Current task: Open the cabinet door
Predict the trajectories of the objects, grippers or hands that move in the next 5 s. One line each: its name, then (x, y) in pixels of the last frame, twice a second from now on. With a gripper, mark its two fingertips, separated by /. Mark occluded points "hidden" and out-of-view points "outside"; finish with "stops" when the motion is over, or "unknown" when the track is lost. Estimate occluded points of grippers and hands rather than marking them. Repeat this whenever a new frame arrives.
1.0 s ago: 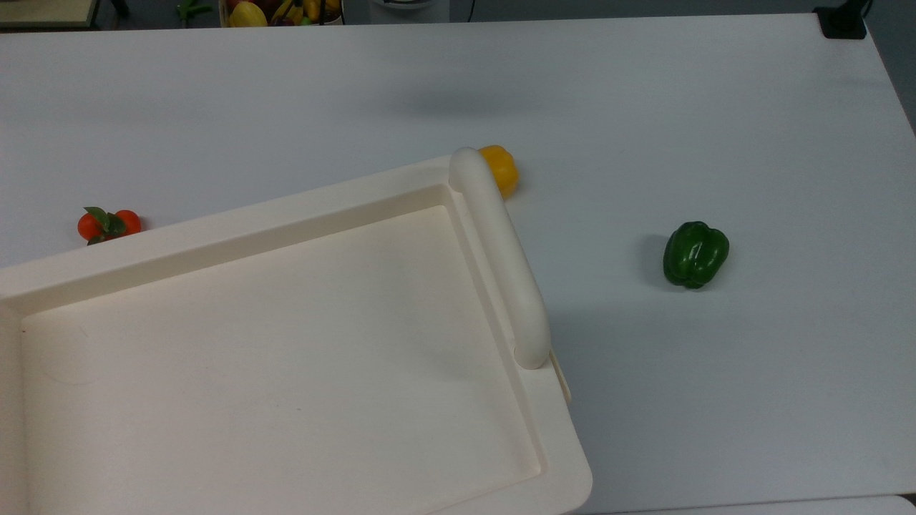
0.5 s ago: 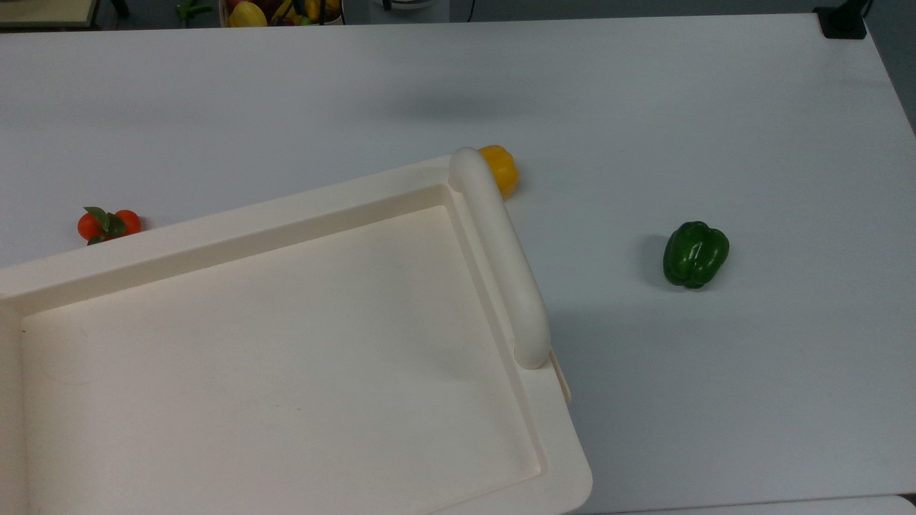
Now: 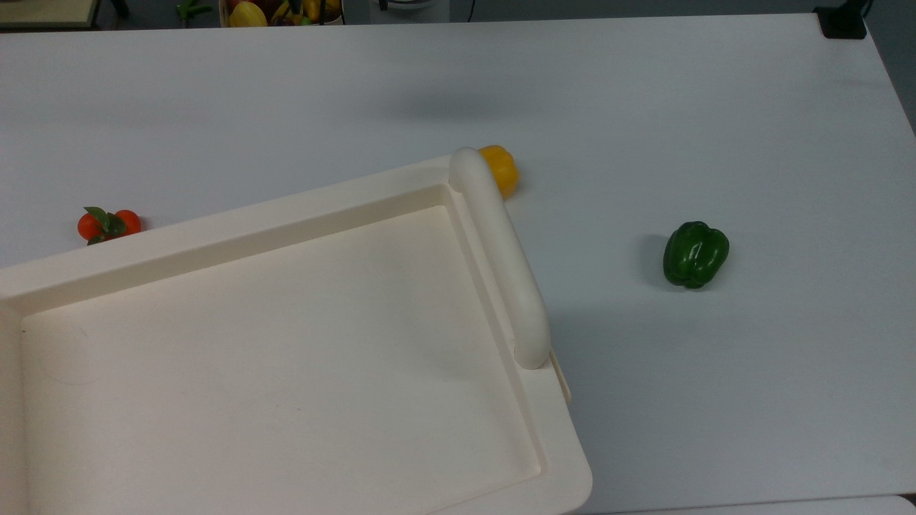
gripper: (304, 10)/(383, 6) (300, 21)/(383, 17) (296, 42)/(381, 36) (337, 108)/(408, 100) (355, 165)/(404, 159) (365, 195)/(414, 189) (374, 232)/(419, 228) (392, 233)/(408, 231) (378, 201)/(394, 200) (271, 124)/(359, 121) (283, 91)/(372, 95)

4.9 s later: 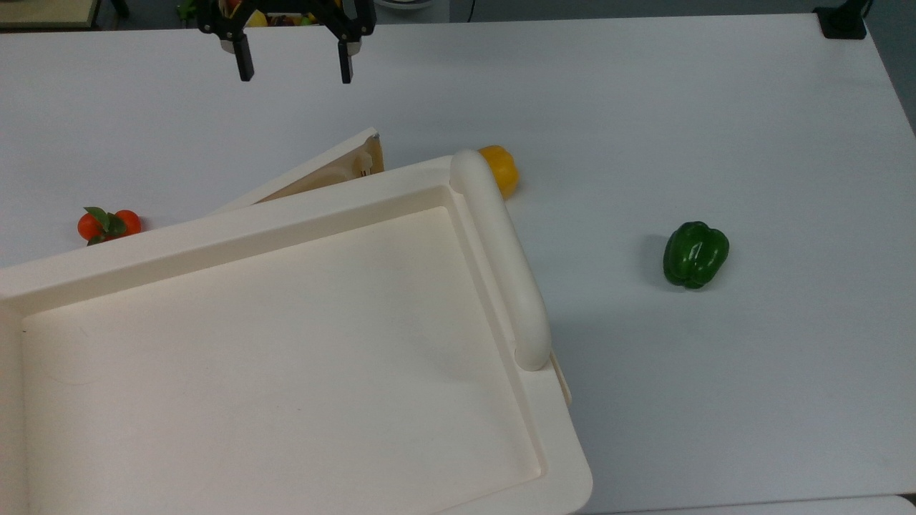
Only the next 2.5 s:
cream cabinet door: (253, 235) (250, 233) (235, 224) (179, 194) (92, 199) (29, 253)
gripper: (257, 81)/(348, 82) (305, 138)/(393, 144) (276, 165)/(360, 176) (191, 94)/(262, 118) (90, 53)/(146, 88) (154, 5)/(216, 35)

